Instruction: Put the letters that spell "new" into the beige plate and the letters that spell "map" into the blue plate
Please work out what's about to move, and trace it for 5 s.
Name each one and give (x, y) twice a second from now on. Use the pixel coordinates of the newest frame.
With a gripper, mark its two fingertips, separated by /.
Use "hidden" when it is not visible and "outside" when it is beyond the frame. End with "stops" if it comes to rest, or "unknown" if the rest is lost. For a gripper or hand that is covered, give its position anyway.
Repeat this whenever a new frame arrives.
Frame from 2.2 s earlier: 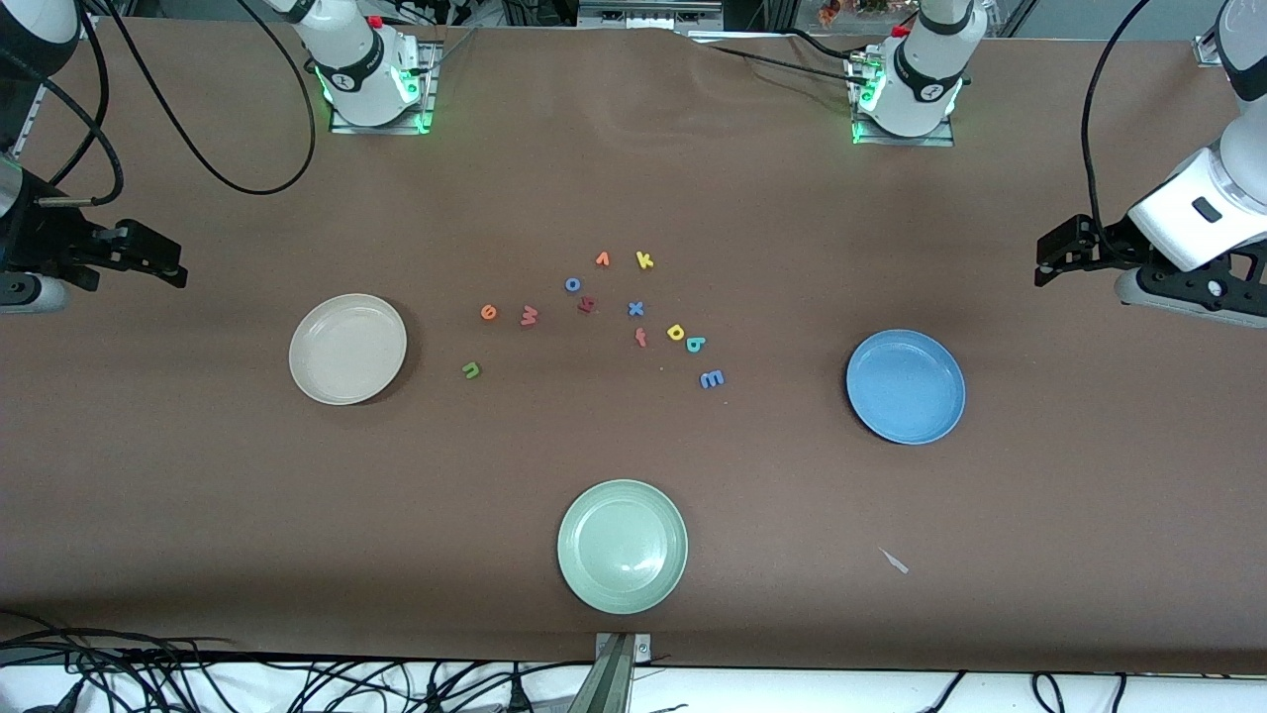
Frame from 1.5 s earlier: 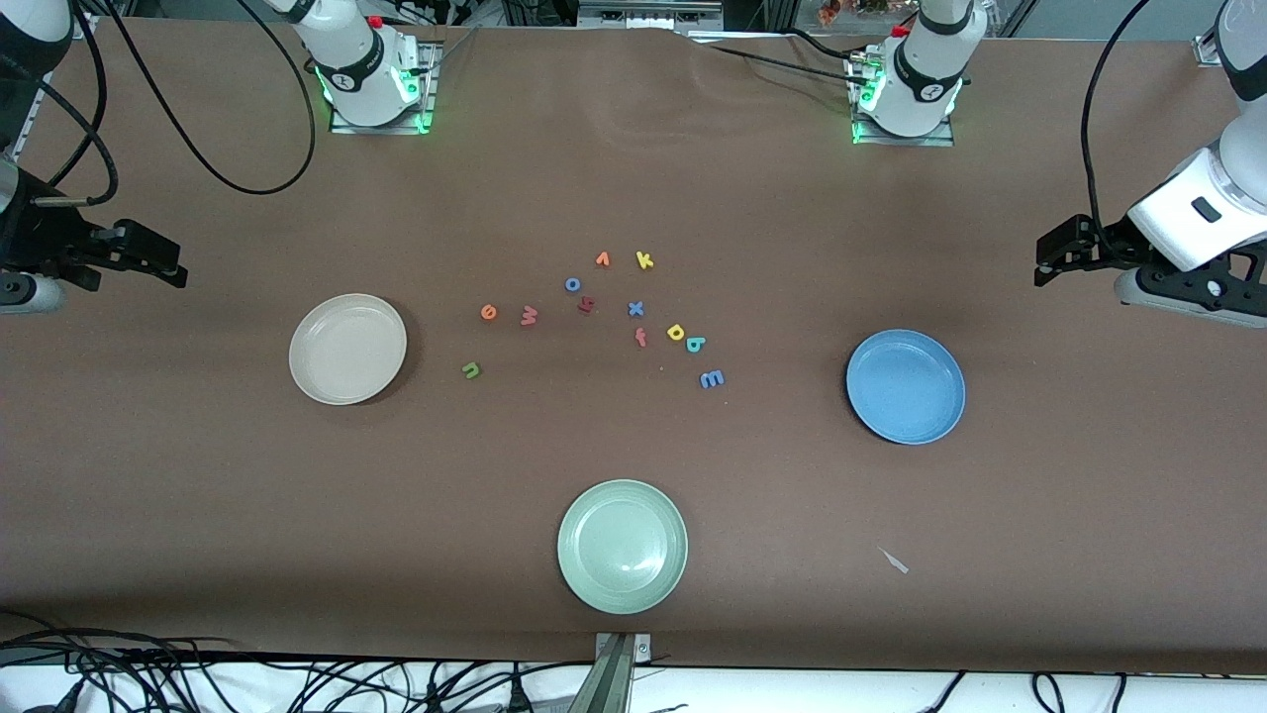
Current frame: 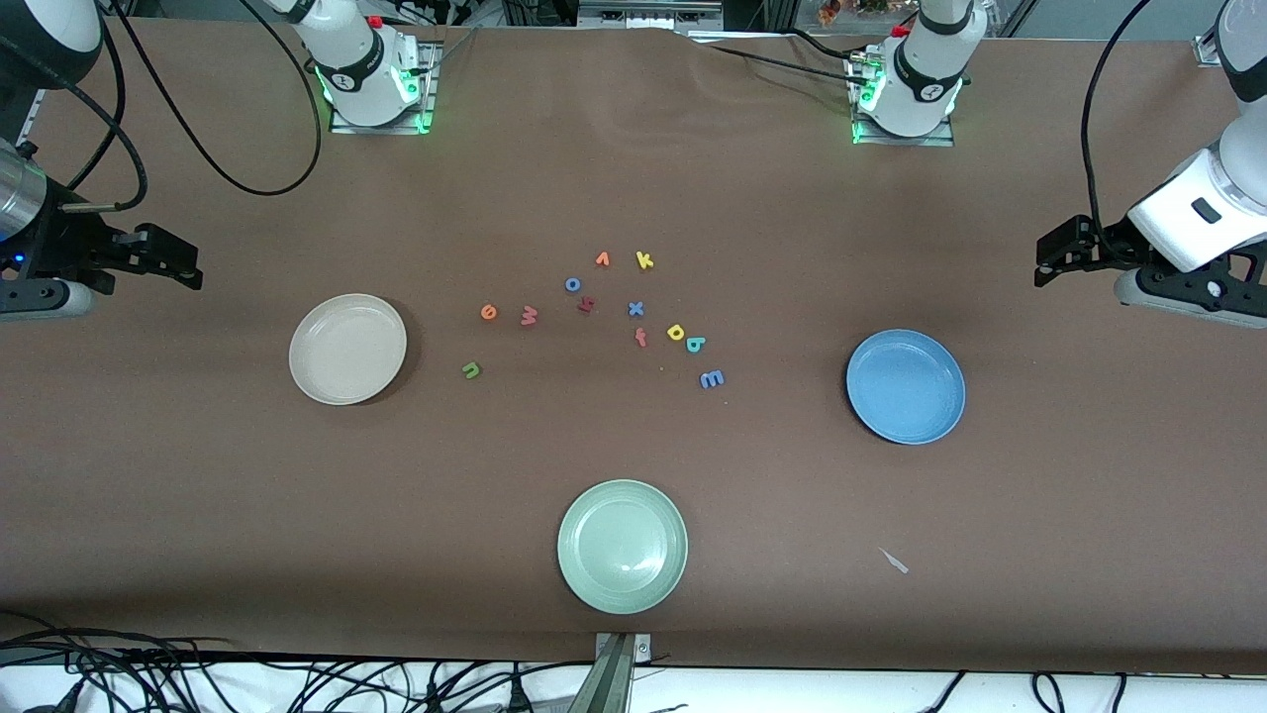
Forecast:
robot's right gripper: (117, 287)/(197, 282) (118, 287)/(197, 283) (120, 287)/(199, 283) (124, 286)/(203, 282) (124, 285)/(202, 280) (126, 284)/(204, 280) (142, 279)/(219, 274) (166, 267)/(241, 260) (241, 286)/(310, 278) (340, 314)/(402, 309) (394, 350)/(452, 345)

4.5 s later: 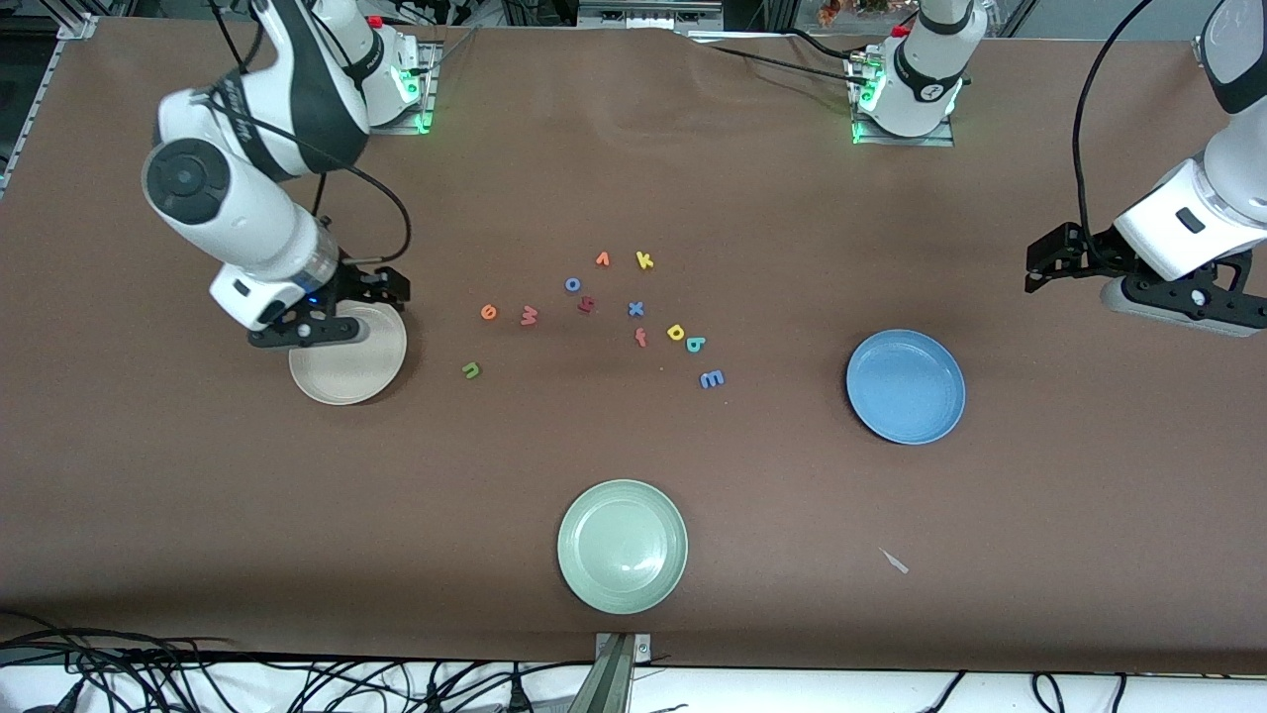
green letter n: (471, 370) (471, 370) (471, 370) (471, 370) (471, 370) (471, 370) (471, 370) (467, 372) (443, 372) (407, 355) (371, 339)
robot's left gripper: (1030, 285)/(1109, 302) (1030, 286)/(1109, 303) (1030, 286)/(1108, 303) (1017, 287)/(1093, 305) (887, 326)/(951, 349) (768, 349)/(829, 353) (706, 361)/(760, 361) (685, 378)/(729, 379) (687, 382)/(727, 381) (696, 381)/(721, 380) (725, 378)/(748, 377)
robot's right gripper: (336, 312)/(398, 306) (392, 349)/(450, 344) (428, 372)/(481, 367) (442, 376)/(492, 372) (445, 370)/(492, 366) (447, 367)/(488, 364) (455, 368)/(483, 366) (460, 369)/(476, 367) (415, 370)/(433, 369) (320, 325)/(339, 323) (316, 306)/(334, 303)

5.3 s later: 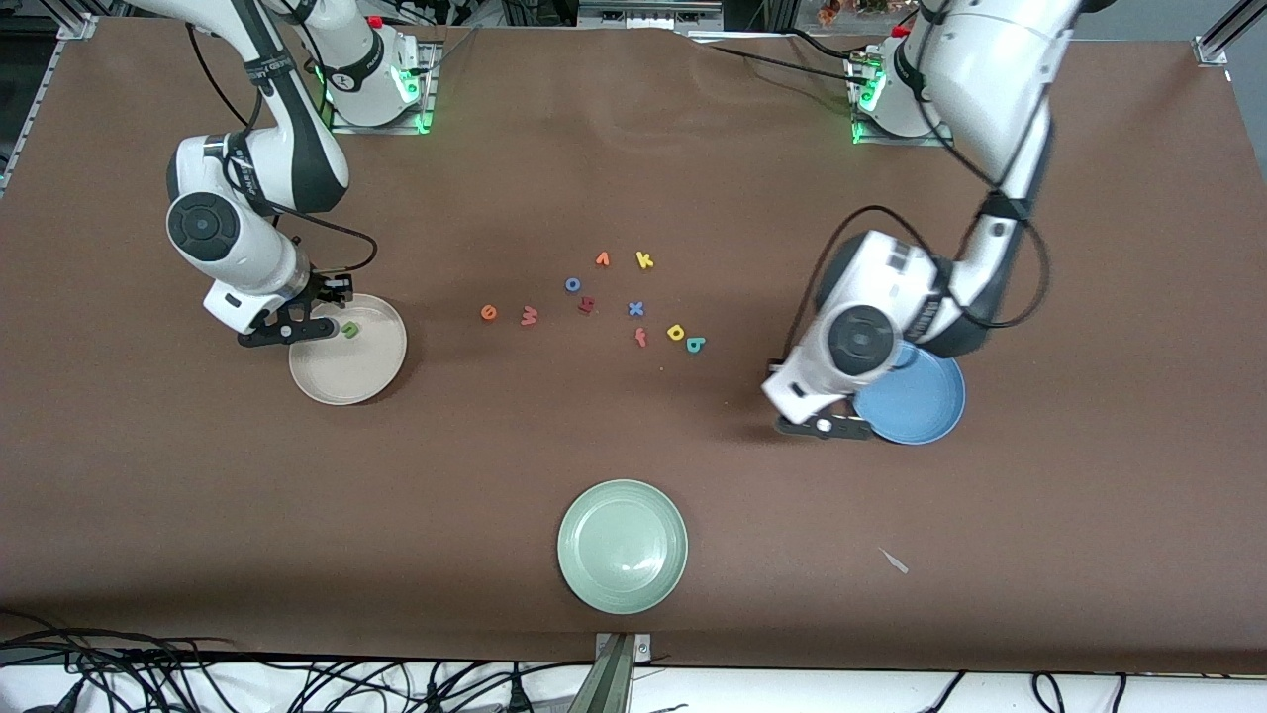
orange letter e: (489, 311) (489, 311) (489, 311) (489, 311) (489, 311) (489, 311) (489, 311) (473, 314) (429, 323) (385, 332) (383, 339)
robot's left gripper: (799, 379)/(823, 381) (888, 388)/(912, 393) (864, 382)/(914, 395) (820, 365)/(875, 379) (820, 362)/(875, 375) (821, 360)/(876, 373) (821, 360)/(876, 372) (782, 354)/(838, 362) (755, 354)/(810, 357) (726, 353)/(779, 347) (678, 347)/(727, 332)
robot's right gripper: (310, 307)/(340, 303) (330, 305)/(363, 302) (417, 293)/(449, 295) (472, 296)/(501, 299) (474, 301)/(503, 305) (473, 308)/(502, 312) (481, 311)/(500, 313) (470, 316)/(485, 318) (405, 321)/(422, 321) (356, 328)/(373, 327) (343, 327)/(386, 324)

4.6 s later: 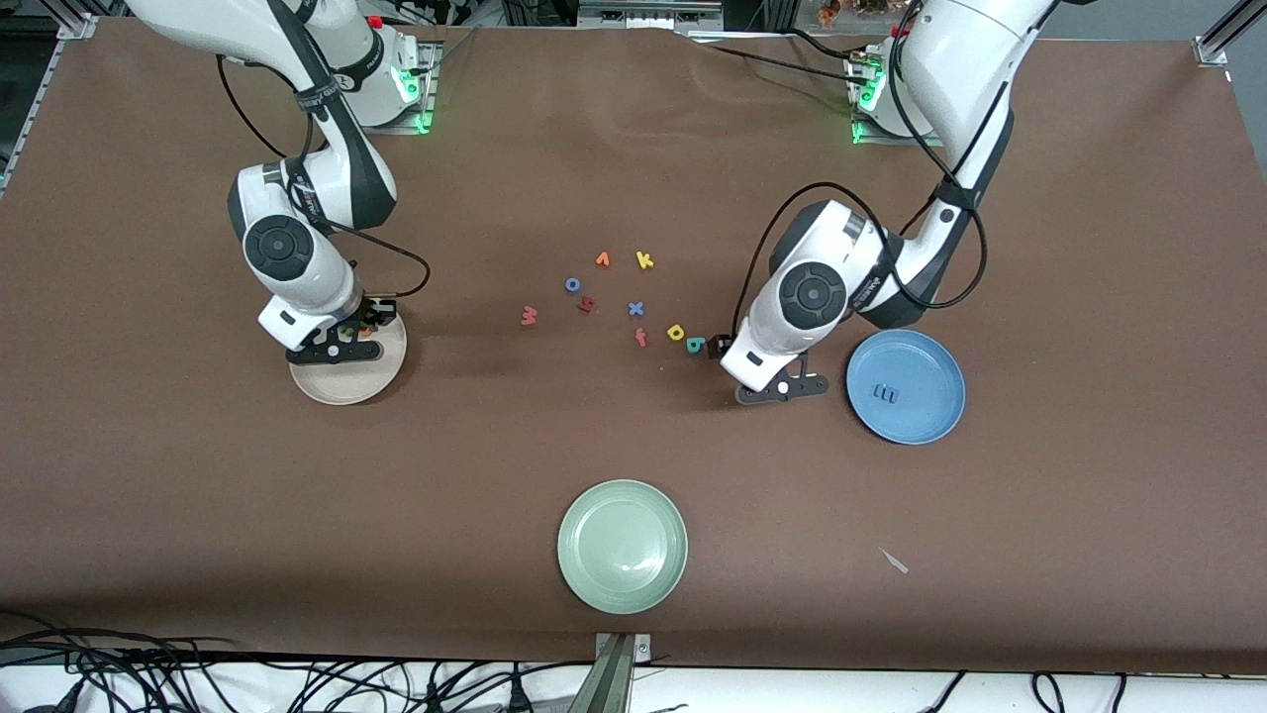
pink letter w: (529, 315) (529, 315) (529, 315) (529, 315) (529, 315) (529, 315) (529, 315) (489, 326) (408, 333) (373, 340) (358, 343)
teal letter p: (695, 345) hidden hidden hidden hidden hidden hidden hidden hidden (913, 380) (913, 380)
robot's left gripper: (723, 353)/(775, 347) (673, 347)/(721, 331) (668, 349)/(708, 333) (674, 349)/(703, 337) (681, 351)/(699, 344) (734, 359)/(754, 354) (841, 362)/(863, 363) (904, 365)/(930, 369) (868, 354)/(923, 363) (781, 339)/(837, 336) (693, 341)/(742, 326)
robot's right gripper: (356, 328)/(373, 327) (345, 326)/(388, 324) (435, 314)/(476, 317) (504, 311)/(543, 317) (507, 314)/(544, 321) (511, 314)/(540, 320) (520, 313)/(537, 316) (486, 321)/(501, 323) (377, 328)/(393, 327) (333, 332)/(360, 328) (322, 332)/(364, 327)

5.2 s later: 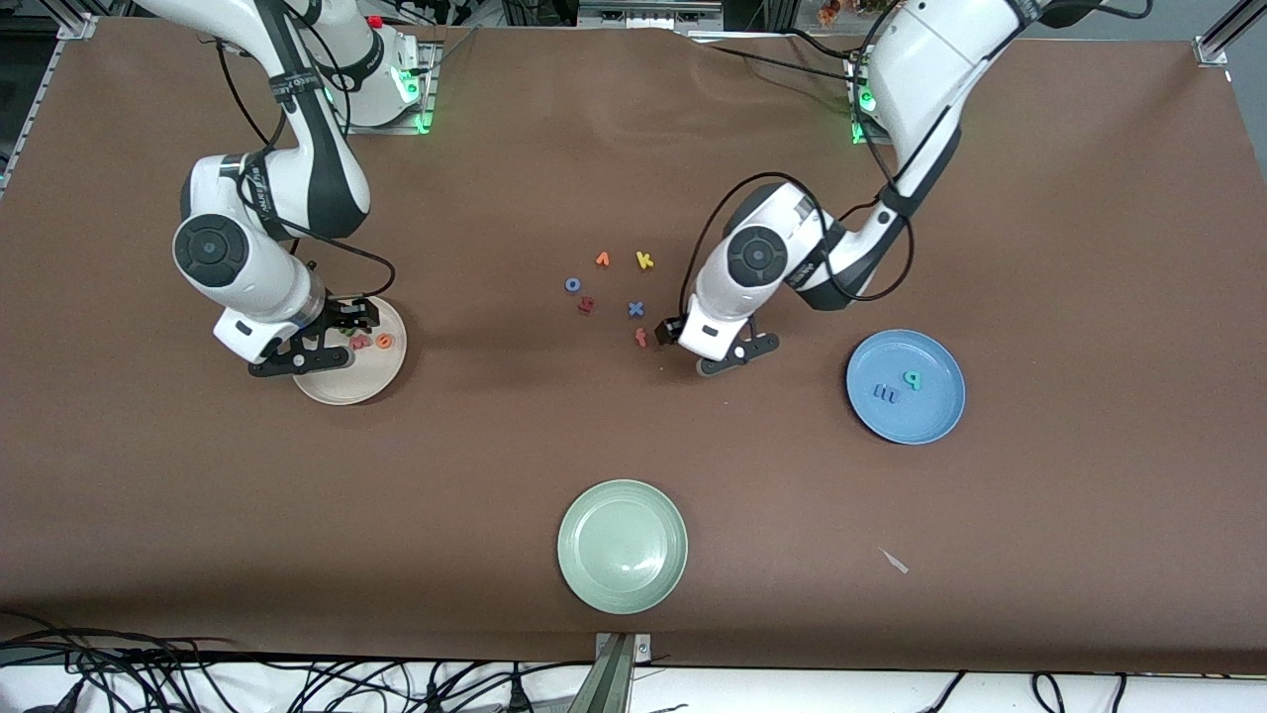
robot's left gripper: (669, 337)/(716, 320) (660, 332)/(692, 319) (666, 331)/(685, 323) (667, 330)/(680, 325) (729, 331)/(744, 328) (851, 350)/(867, 351) (878, 358)/(895, 361) (882, 369)/(931, 379) (936, 347)/(1011, 364) (970, 303)/(1048, 313) (985, 264)/(1064, 273)
robot's right gripper: (315, 335)/(365, 328) (276, 335)/(341, 328) (219, 329)/(292, 322) (203, 307)/(277, 289) (169, 305)/(246, 284) (193, 272)/(268, 251) (170, 267)/(249, 250) (162, 253)/(241, 242) (163, 239)/(242, 229) (150, 247)/(231, 237) (150, 251)/(230, 241)

